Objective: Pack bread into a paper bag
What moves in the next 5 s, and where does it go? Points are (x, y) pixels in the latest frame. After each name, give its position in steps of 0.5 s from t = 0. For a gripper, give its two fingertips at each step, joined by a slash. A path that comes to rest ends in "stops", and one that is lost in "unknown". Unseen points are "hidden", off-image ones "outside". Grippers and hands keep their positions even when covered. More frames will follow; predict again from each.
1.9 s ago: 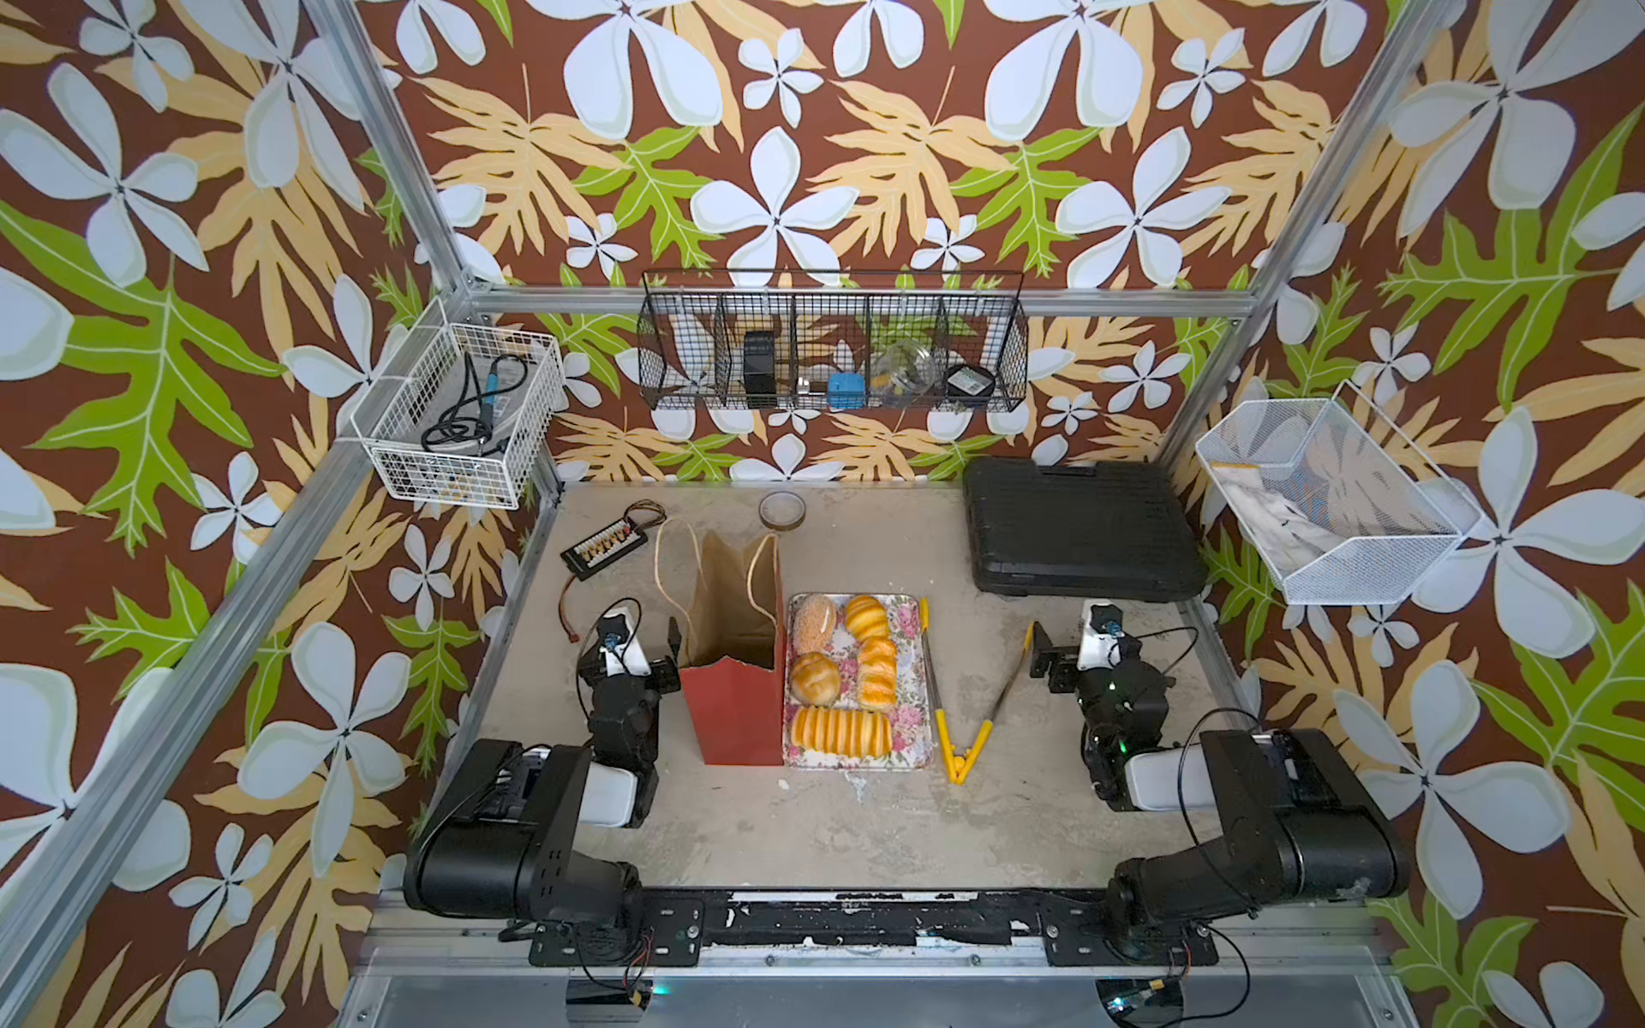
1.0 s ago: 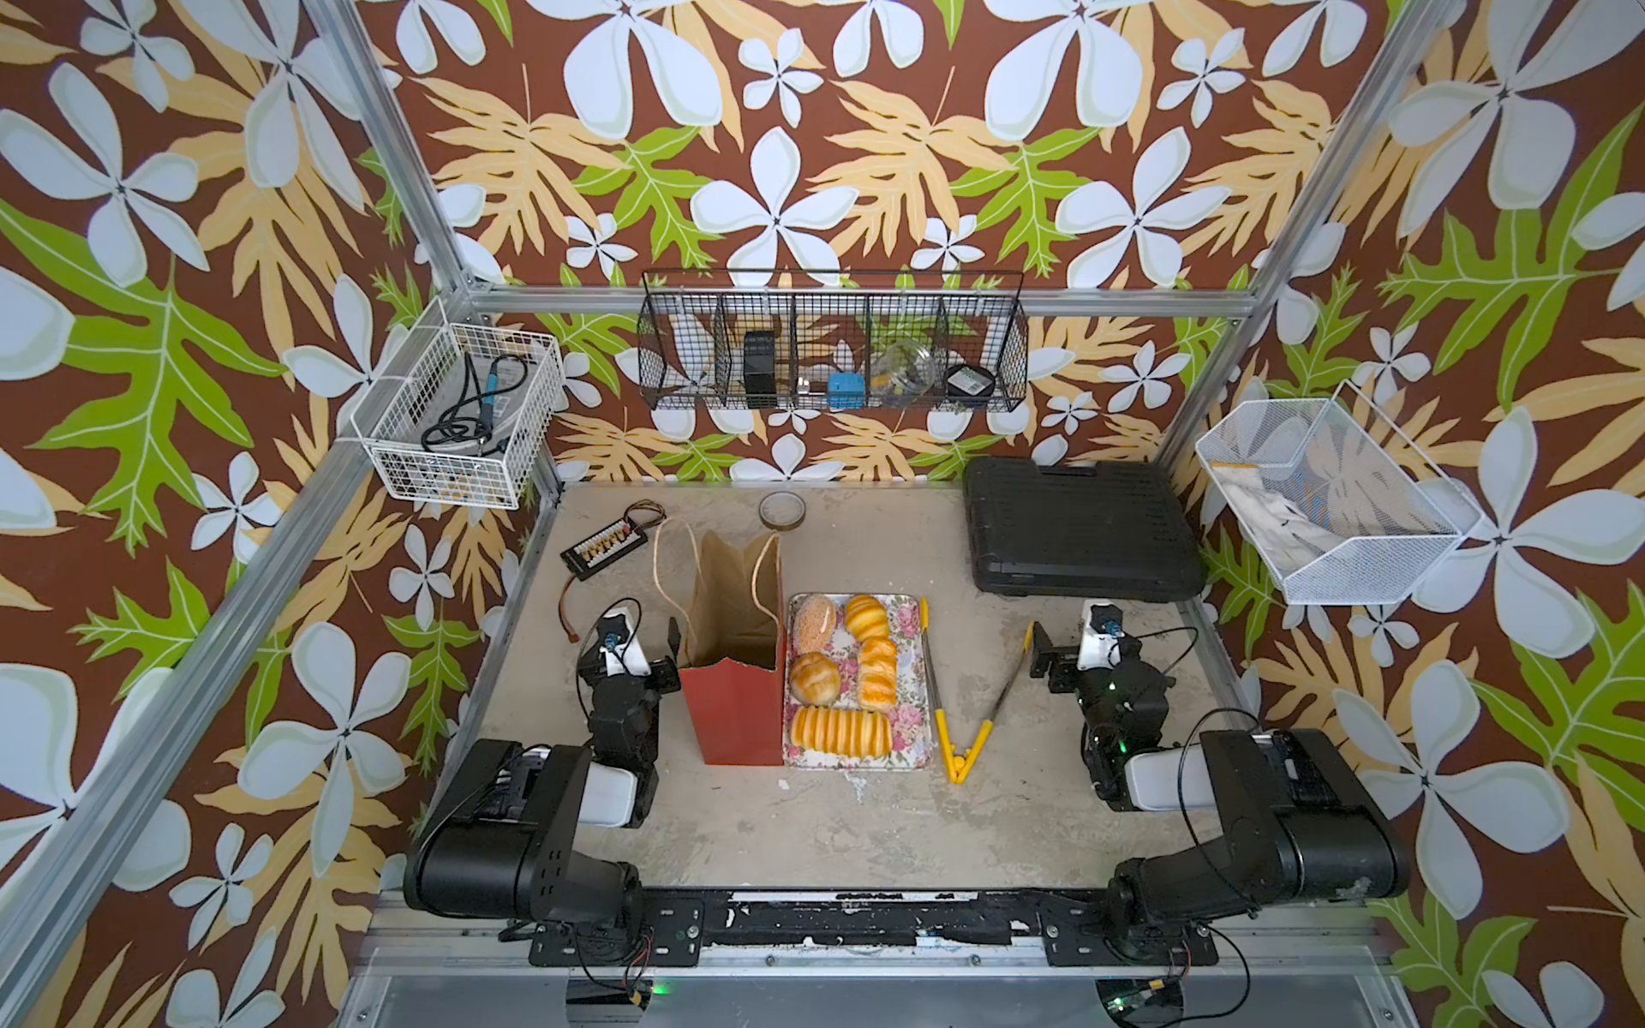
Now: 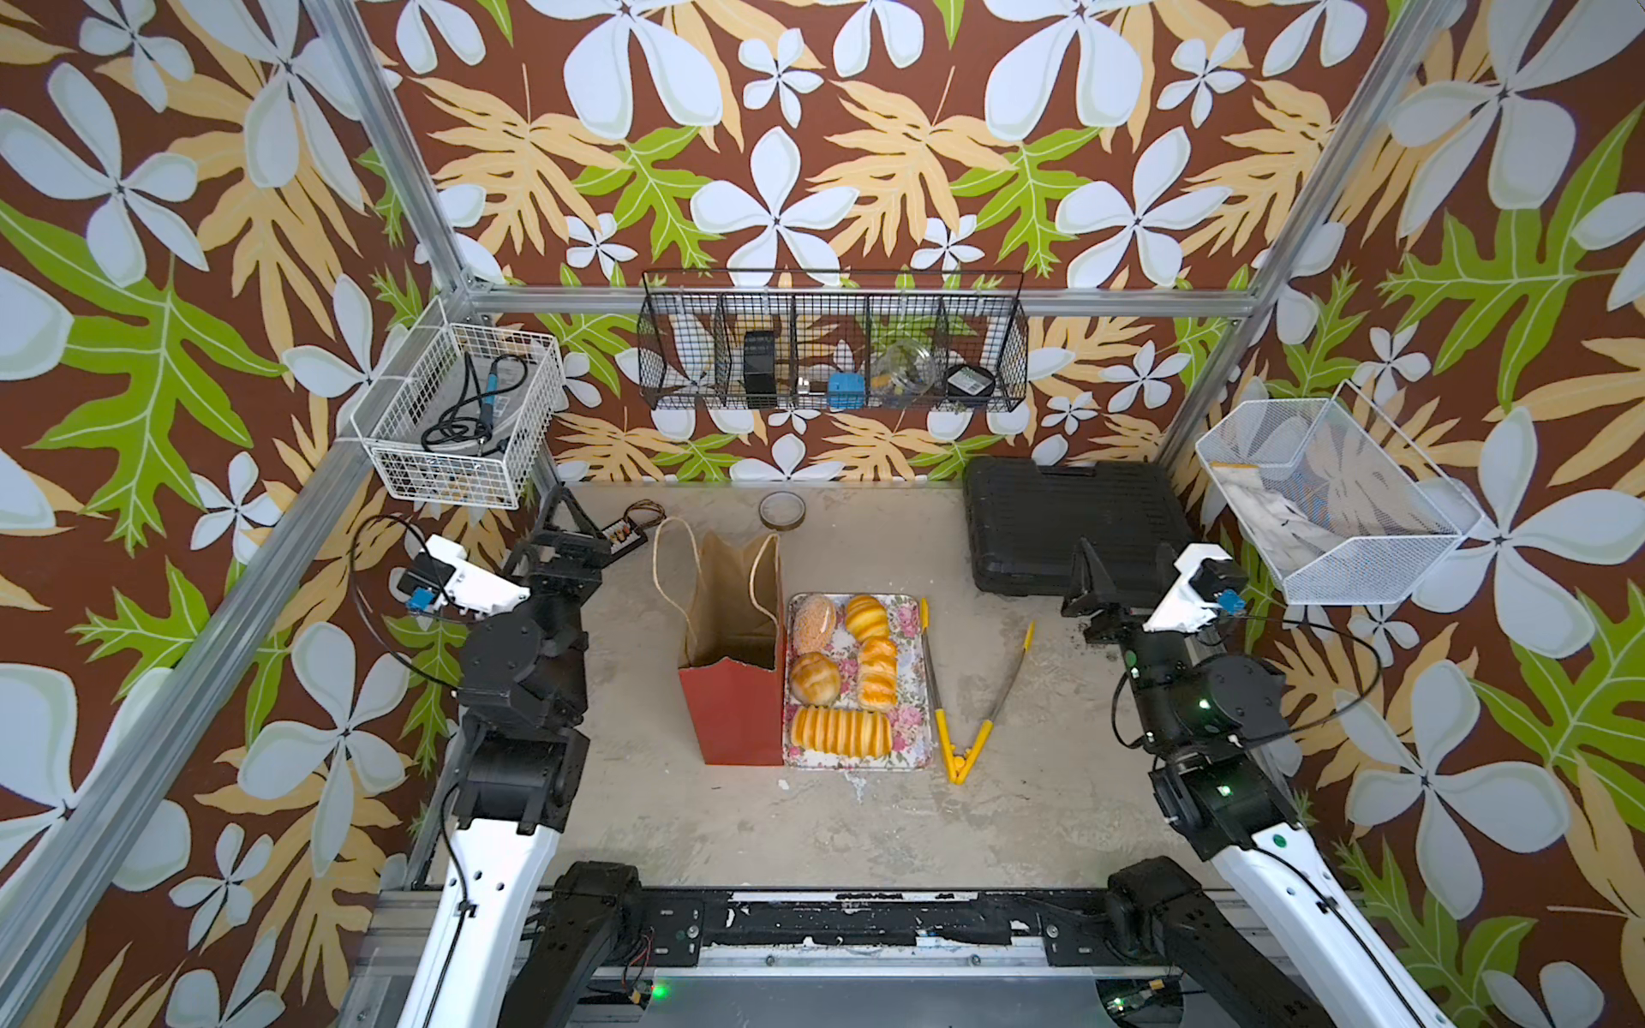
robot's left gripper: (529, 540)/(564, 490) (638, 532)/(645, 519) (620, 618)/(652, 594) (613, 691)/(638, 675) (620, 683)/(646, 666) (620, 681)/(647, 664) (624, 682)/(650, 666) (629, 689)/(655, 673) stops
robot's right gripper: (1078, 542)/(1152, 545) (1038, 610)/(1040, 560) (1001, 621)/(1048, 619) (975, 712)/(1021, 704) (942, 742)/(1007, 735) (940, 731)/(1006, 730) (936, 737)/(1002, 745) (931, 728)/(996, 738) stops

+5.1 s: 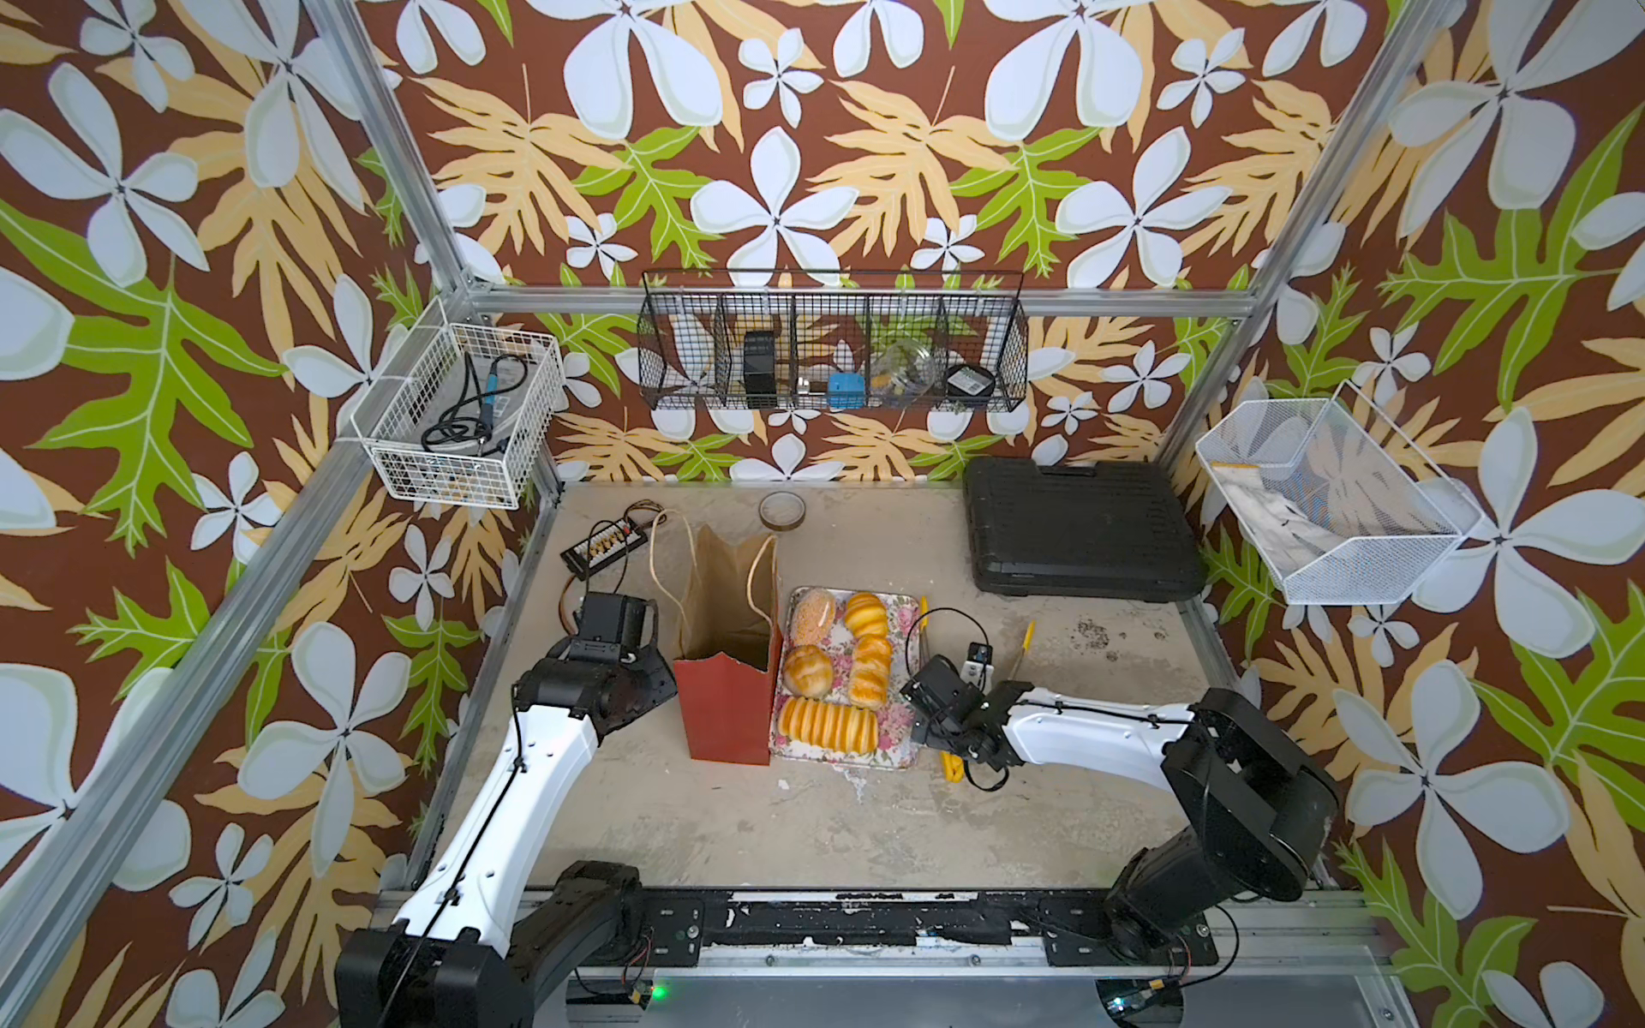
yellow-tipped metal tongs: (964, 694) (972, 694) (991, 687) (969, 670) (938, 649) (911, 633) (905, 641) (902, 656) (907, 663) (911, 644) (899, 608)
small striped croissant: (866, 614) (866, 614) (866, 614) (866, 614) (866, 614) (866, 614) (866, 614) (866, 614) (869, 610) (859, 578) (822, 514)
robot's left gripper: (636, 695)/(662, 679) (637, 696)/(663, 680) (637, 696)/(663, 680) (639, 693)/(664, 676) (624, 668)/(651, 650) (611, 649)/(639, 629) (605, 647)/(636, 626) (601, 640)/(633, 618) (597, 639)/(630, 617) stops
robot's right gripper: (931, 720)/(993, 734) (949, 723)/(987, 732) (976, 731)/(1000, 737) (947, 675)/(973, 676) (912, 670)/(947, 668) (902, 659)/(944, 652) (895, 668)/(937, 659) (902, 689)/(943, 678) (896, 697)/(934, 685) (920, 654)/(945, 647) (929, 611)/(955, 602)

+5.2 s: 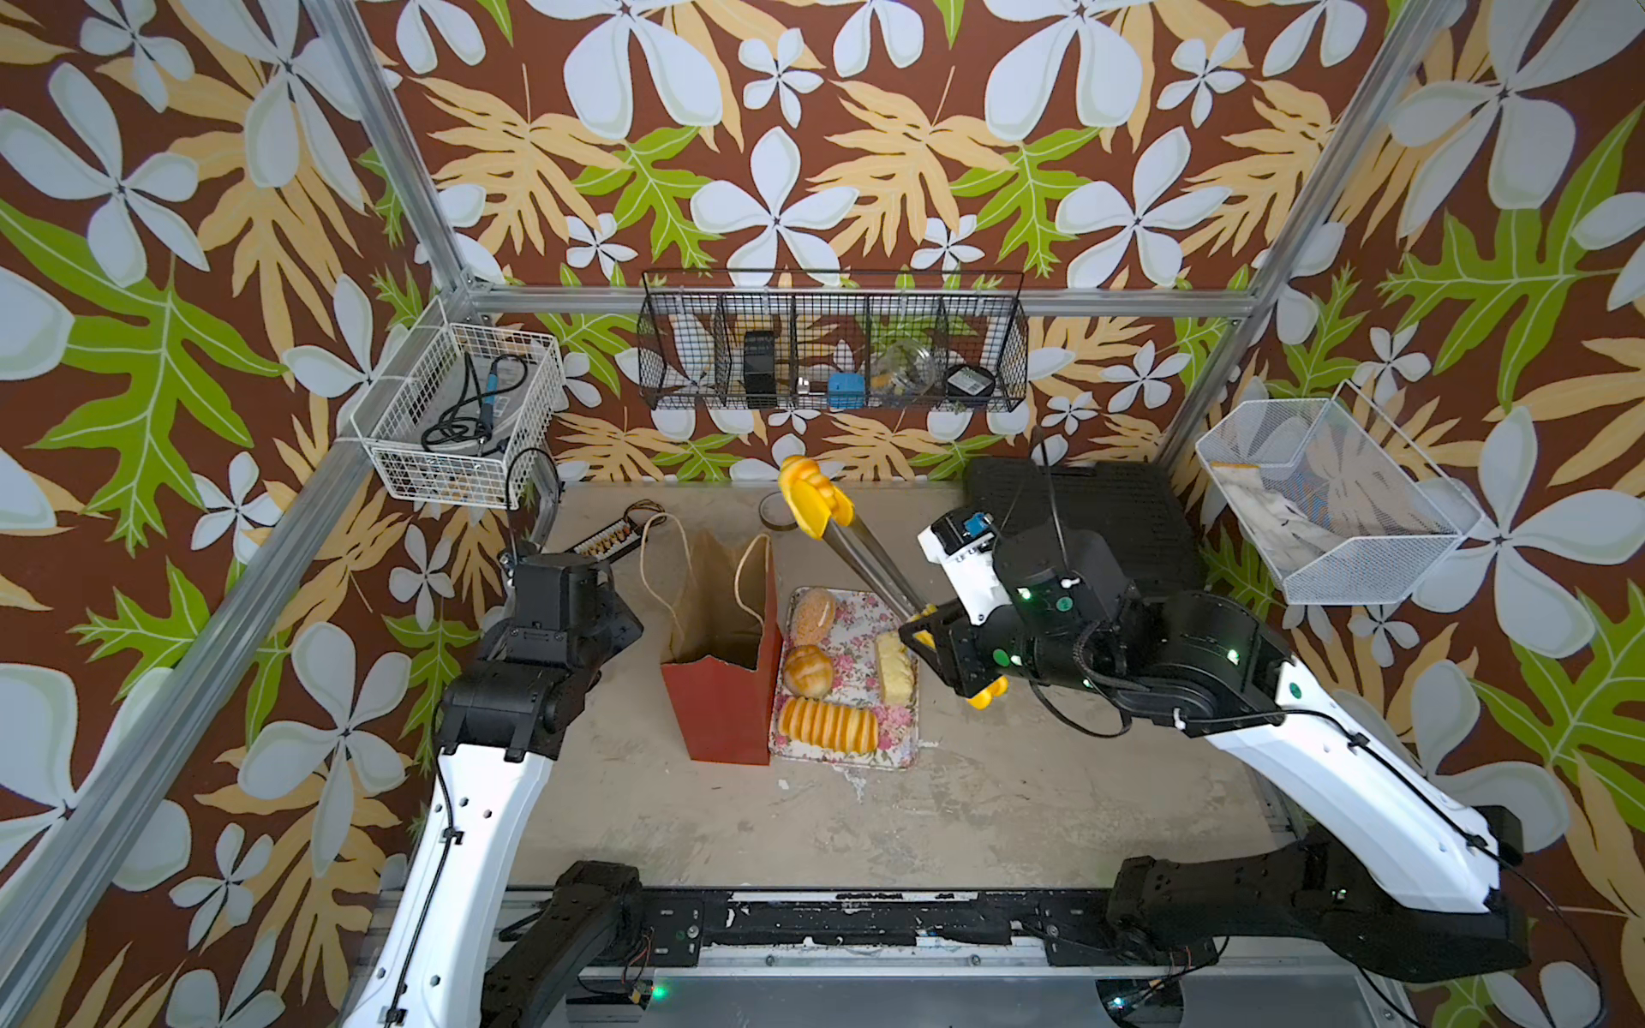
yellow-tipped metal tongs: (894, 594) (807, 663) (796, 664) (784, 666) (779, 681) (799, 676) (814, 642) (845, 639) (901, 683) (956, 727) (944, 734)
small striped croissant: (807, 488) (679, 563) (675, 564) (671, 565) (676, 589) (712, 589) hidden hidden hidden hidden hidden
robot's left gripper: (586, 625)/(620, 601) (569, 605)/(604, 577) (560, 609)/(596, 580) (565, 617)/(602, 589) (569, 617)/(606, 590) (570, 617)/(607, 590) (586, 619)/(622, 593) (634, 614)/(665, 593) stops
robot's right gripper: (902, 633)/(927, 618) (832, 714)/(854, 686) (831, 712)/(855, 686) (809, 714)/(832, 687) (805, 727)/(829, 701) (818, 722)/(852, 688) (826, 711)/(864, 674) (885, 680)/(926, 645) (946, 749)/(989, 724) (945, 769)/(989, 754) (936, 778)/(978, 764)

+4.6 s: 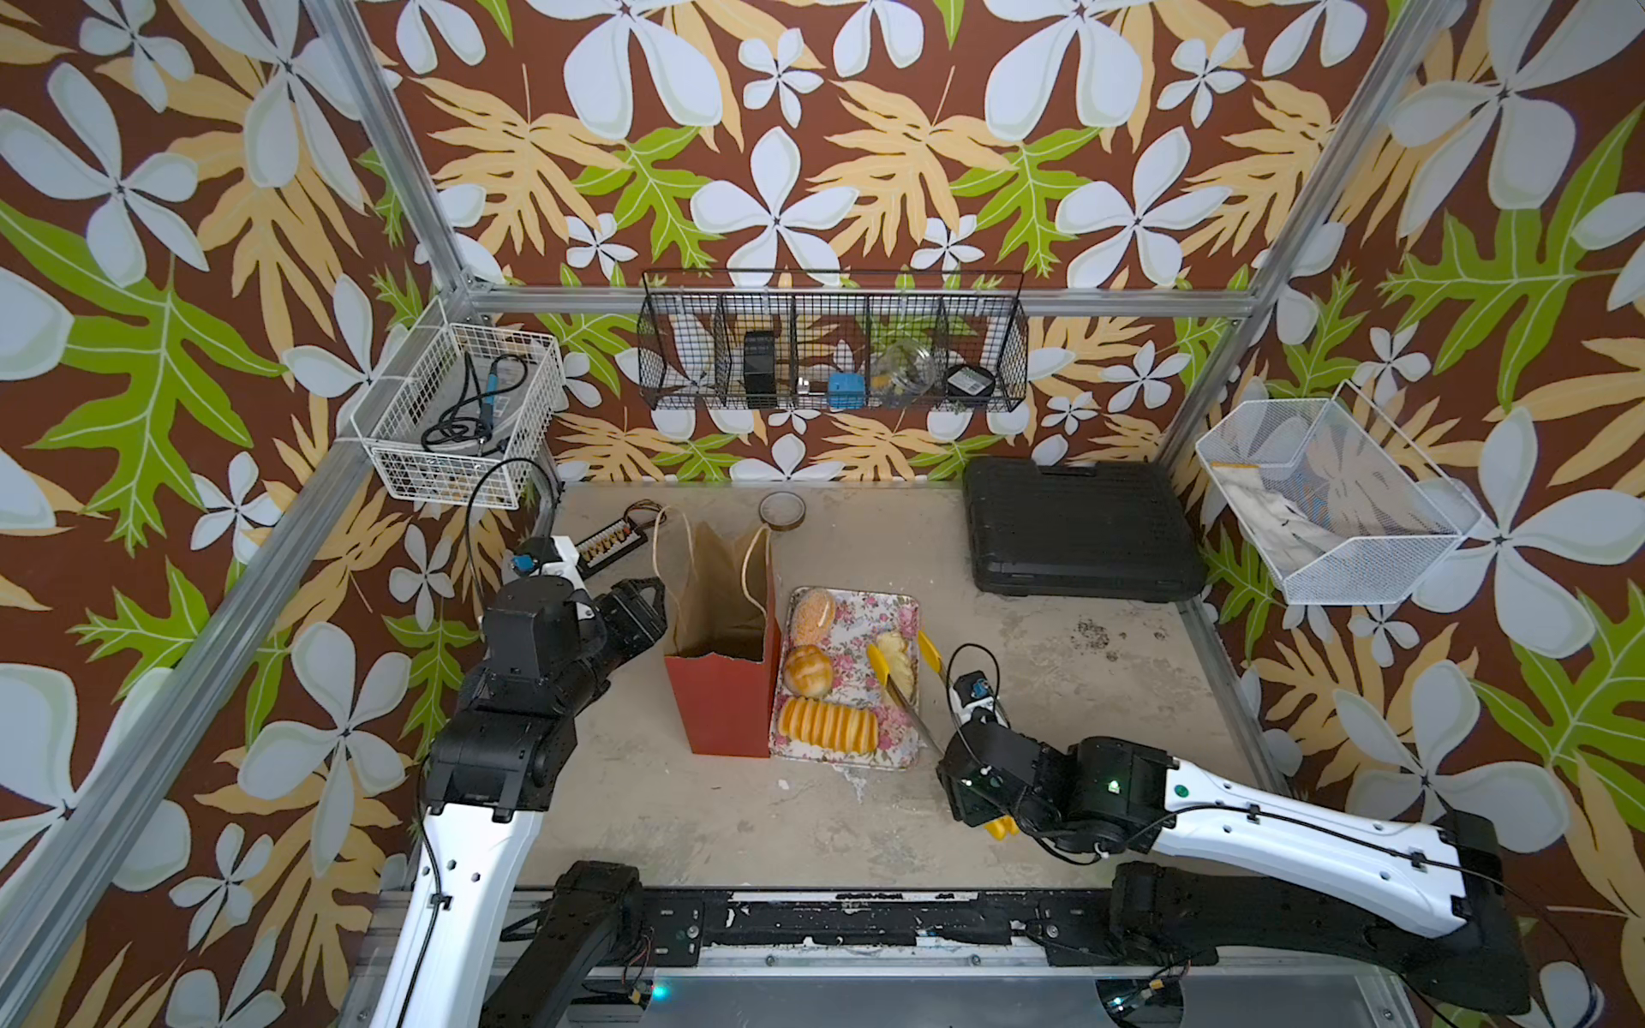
yellow-tipped metal tongs: (946, 730) (943, 735) (948, 731) (930, 641) (839, 656) (801, 680) (793, 687) (804, 681) (823, 667) (891, 702) (897, 694)
striped bread roll with pale underside: (894, 668) (894, 668) (892, 655) (843, 538) (729, 544) (700, 582) (703, 597) (727, 612) (731, 635) stops
robot's left gripper: (630, 603)/(660, 583) (628, 607)/(659, 587) (628, 610)/(659, 590) (628, 618)/(658, 597) (615, 607)/(646, 586) stops
robot's right gripper: (939, 773)/(982, 758) (937, 778)/(978, 764) (937, 769)/(966, 759) (934, 671)/(964, 658) (837, 707)/(867, 678) (815, 745)/(841, 713) (824, 737)/(851, 709) (826, 736)/(862, 699) (830, 727)/(867, 690) (927, 789)/(963, 757) (903, 724)/(940, 706)

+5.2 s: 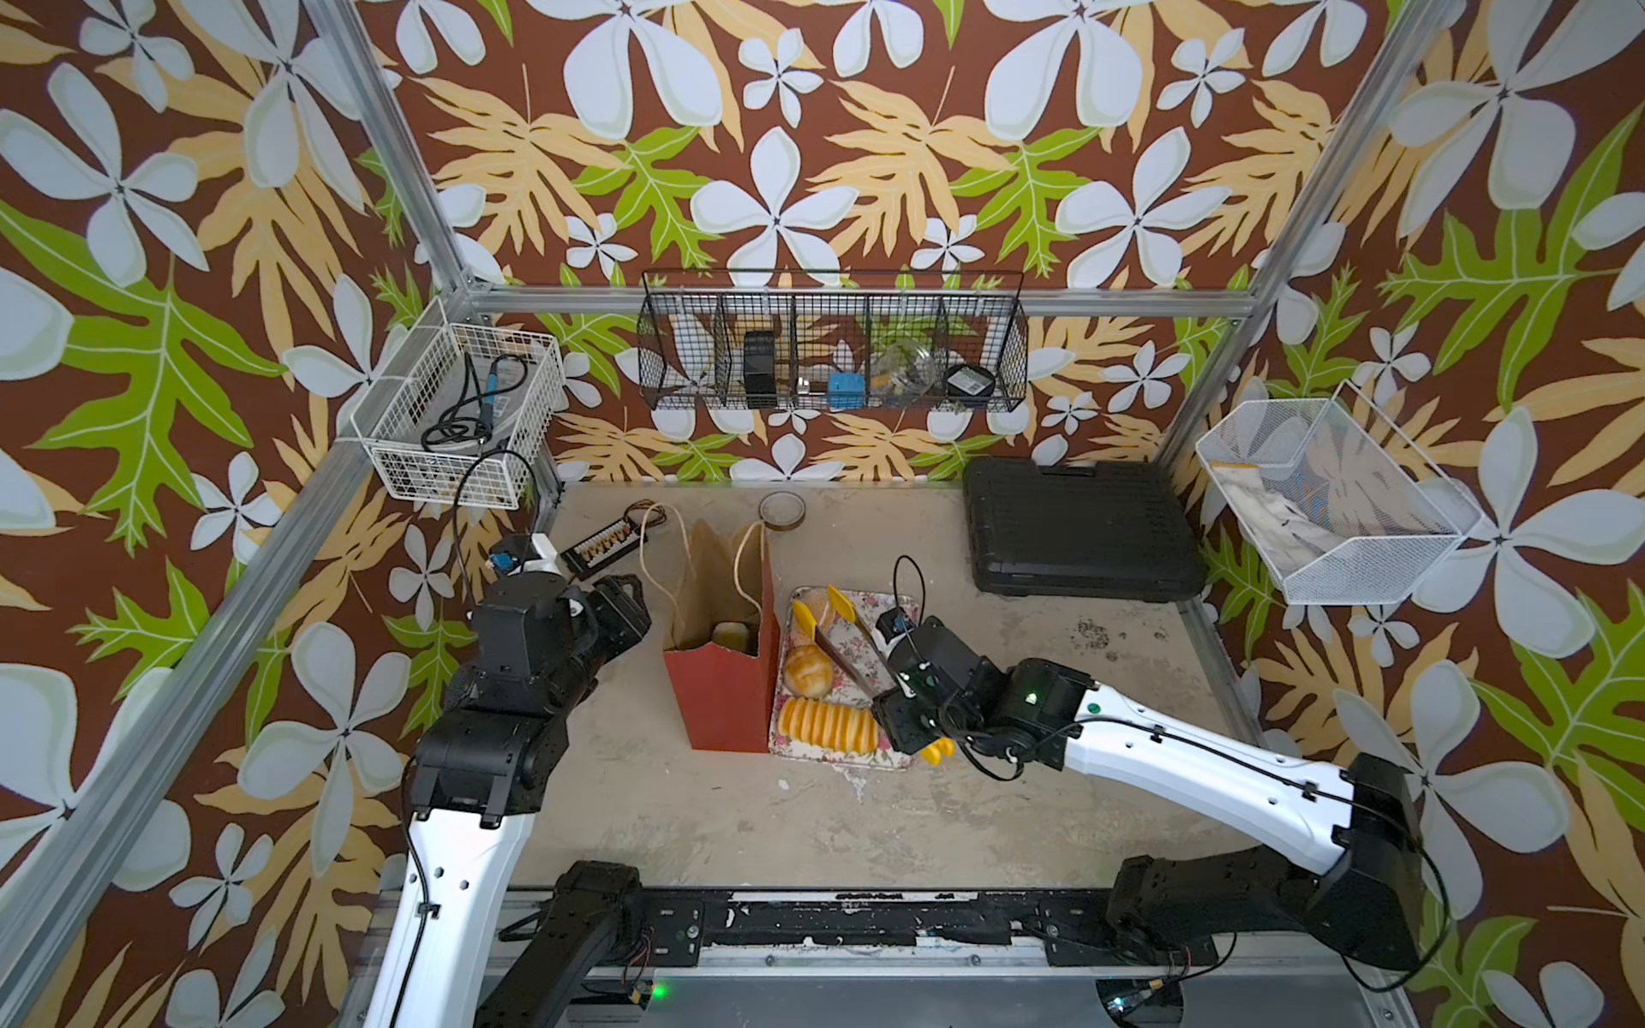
oval sugar-dusted bread: (812, 617) (812, 617) (812, 614) (812, 612) (840, 594) (810, 601) (807, 601) (807, 601) (807, 599) (826, 572) (791, 566)
robot's right gripper: (874, 711)/(910, 693) (866, 697)/(903, 678) (868, 706)/(905, 685) (863, 705)/(895, 688) (881, 690)/(900, 681) (893, 686)/(931, 669) (875, 687)/(913, 669) (866, 690)/(904, 673) (851, 692)/(887, 677) (876, 679)/(898, 671) (859, 640)/(886, 621)

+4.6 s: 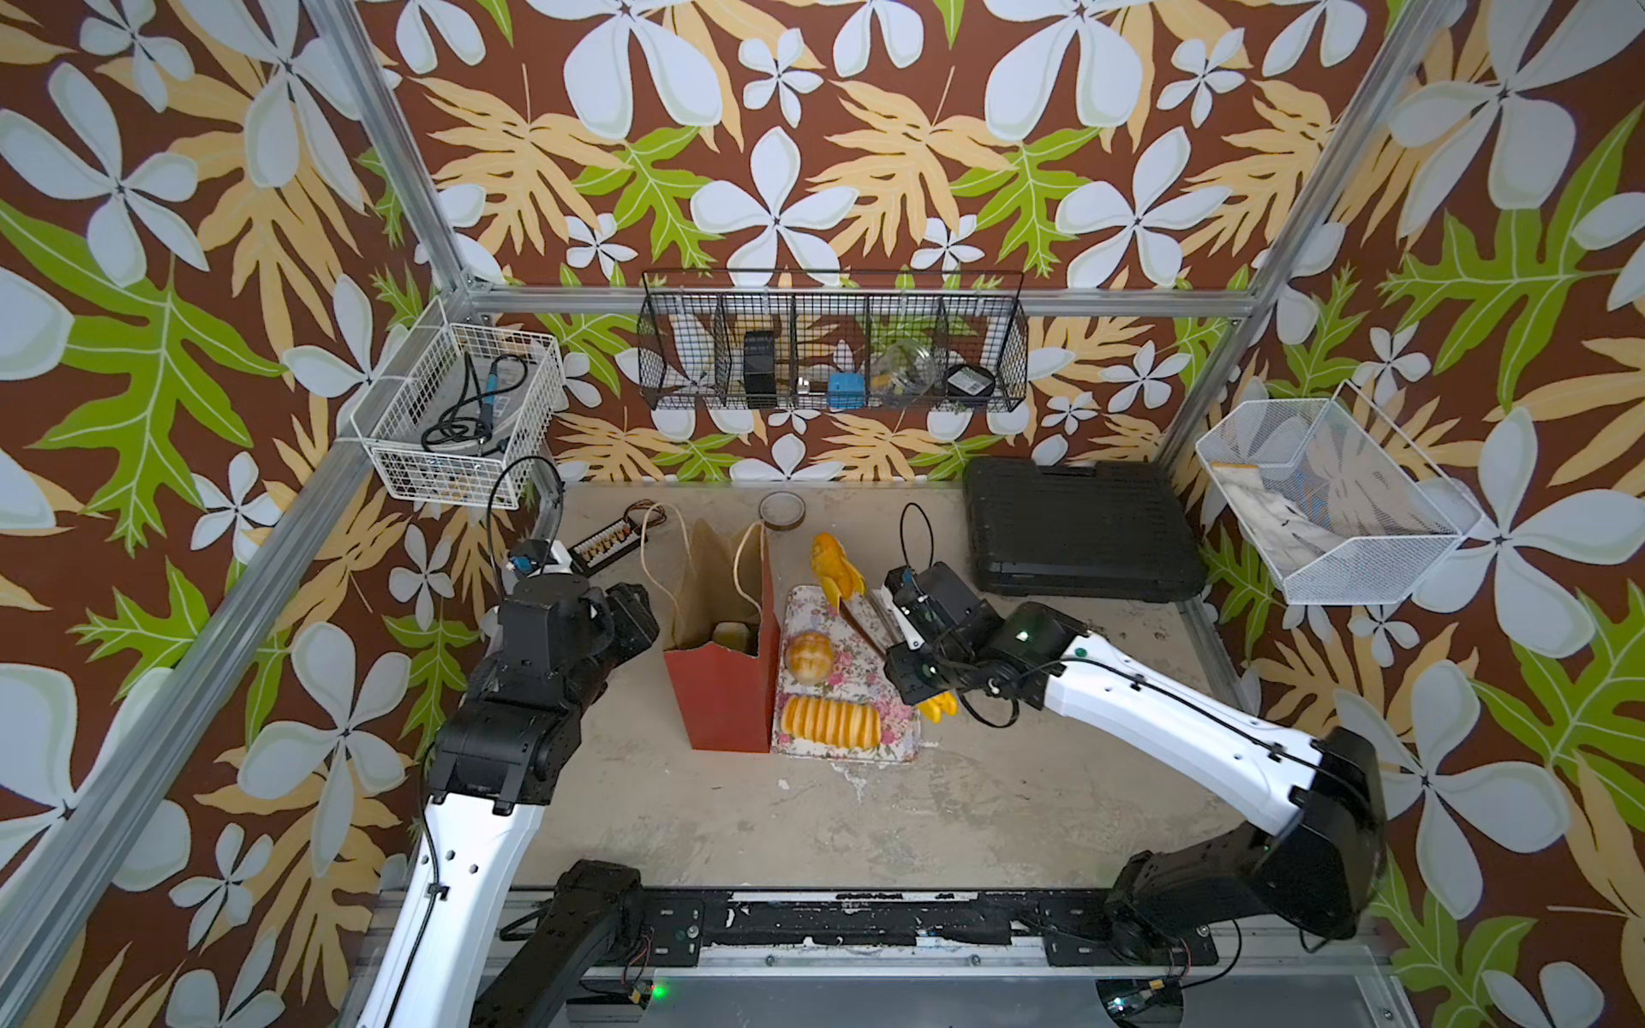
yellow-tipped metal tongs: (887, 640) (853, 656) (820, 672) (803, 684) (816, 665) (878, 695) (904, 722) (887, 718) (869, 714) (857, 675) (845, 635)
oval sugar-dusted bread: (830, 565) (781, 566) (731, 567) (706, 581) hidden hidden hidden hidden hidden hidden hidden
round golden bun: (810, 658) (810, 658) (810, 658) (810, 658) (810, 658) (810, 658) (810, 658) (810, 658) (810, 658) (782, 593) (754, 527)
robot's right gripper: (886, 673)/(908, 664) (850, 646)/(877, 626) (804, 710)/(827, 686) (822, 736)/(852, 707) (818, 730)/(858, 692) (903, 733)/(946, 700) (916, 772)/(956, 751) (872, 748)/(909, 727) (867, 750)/(904, 727) (879, 737)/(894, 728) (912, 649)/(935, 637)

